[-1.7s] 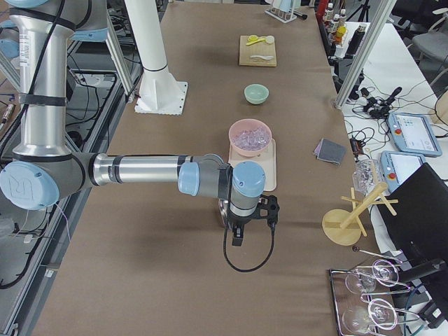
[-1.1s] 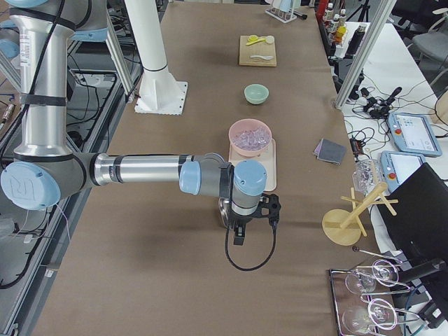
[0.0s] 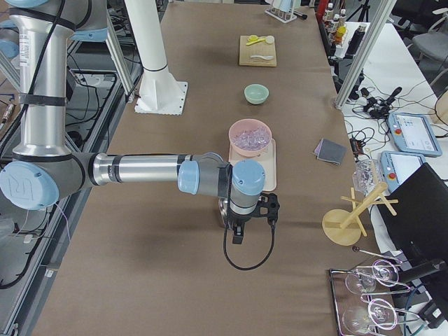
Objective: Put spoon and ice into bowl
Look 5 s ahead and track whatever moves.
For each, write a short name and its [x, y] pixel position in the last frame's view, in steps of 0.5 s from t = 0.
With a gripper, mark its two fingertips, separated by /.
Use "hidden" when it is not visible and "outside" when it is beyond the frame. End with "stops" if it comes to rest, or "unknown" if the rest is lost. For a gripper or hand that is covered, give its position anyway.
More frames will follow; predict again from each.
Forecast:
robot's left gripper: outside outside outside [266, 5]/[263, 10] [266, 27]/[263, 33] [263, 39]/[260, 46] [261, 47]/[259, 54] [260, 51]/[258, 57] stops
robot's right gripper: [238, 213]/[236, 238] [240, 210]/[239, 235] [248, 197]/[249, 222] [247, 186]/[248, 212] [242, 187]/[243, 212] [243, 182]/[243, 205] [243, 178]/[243, 201] stops

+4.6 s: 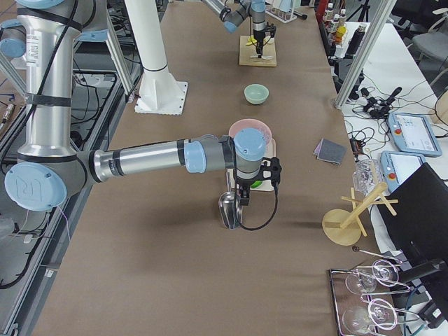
robot's right gripper: [243, 177]/[243, 200] [243, 177]/[243, 200] [244, 176]/[244, 199] [247, 164]/[247, 186] [248, 149]/[248, 172] [256, 125]/[255, 145] [257, 114]/[257, 130] [256, 120]/[257, 134] [259, 124]/[260, 138] [258, 129]/[259, 142] [257, 133]/[258, 145]

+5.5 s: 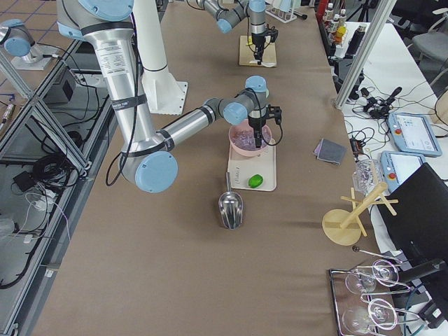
clear ice cube: [260, 144] [260, 144] [260, 144] [260, 144] [260, 144] [261, 143] [261, 143] [261, 142] [263, 136] [264, 128] [266, 120]
robot's right gripper: [257, 137]/[258, 147] [257, 139]/[258, 147] [257, 136]/[259, 145] [259, 136]/[260, 144] [260, 138]/[261, 146] [260, 138]/[261, 144] [260, 138]/[261, 144] [260, 138]/[261, 143] [261, 139]/[261, 143] [262, 131]/[263, 134] [265, 117]/[266, 121]

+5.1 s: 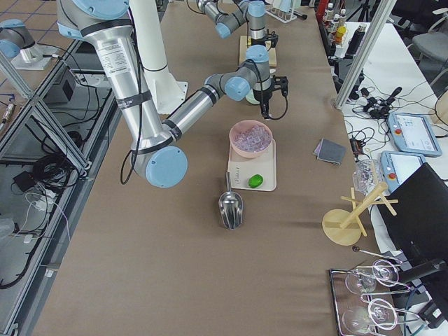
white spoon: [264, 69] [259, 79] [253, 88] [250, 93] [250, 92] [250, 92] [250, 92] [249, 92] hidden hidden [249, 92]
clear ice cube: [267, 118] [268, 116] [268, 114] [270, 108] [269, 101] [263, 98] [257, 96] [257, 96] hidden hidden [258, 97]
robot's left gripper: [259, 69]/[258, 70] [249, 79]/[249, 81] [247, 83]/[246, 84] [253, 76]/[250, 85] [270, 53]/[266, 61] [282, 35]/[277, 44] [284, 32]/[280, 41] [282, 31]/[278, 39] [281, 29]/[277, 37] [280, 7]/[276, 16] outside
robot's right gripper: [266, 115]/[267, 119] [268, 110]/[269, 114] [269, 110]/[269, 113] [269, 107]/[270, 111] [273, 93]/[273, 96] [271, 86]/[271, 89] [260, 86]/[260, 89] [258, 80]/[257, 87] [265, 87]/[265, 99] [276, 139]/[283, 154] [271, 190]/[279, 211]

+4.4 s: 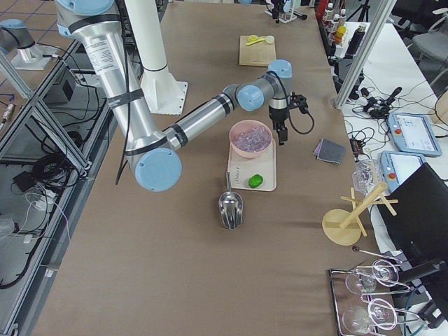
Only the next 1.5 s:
robot's left gripper: [280, 12]/[276, 21] outside outside outside
robot's right gripper: [275, 130]/[281, 144] [273, 185]/[281, 206] [260, 208]/[266, 232] [257, 213]/[261, 238]

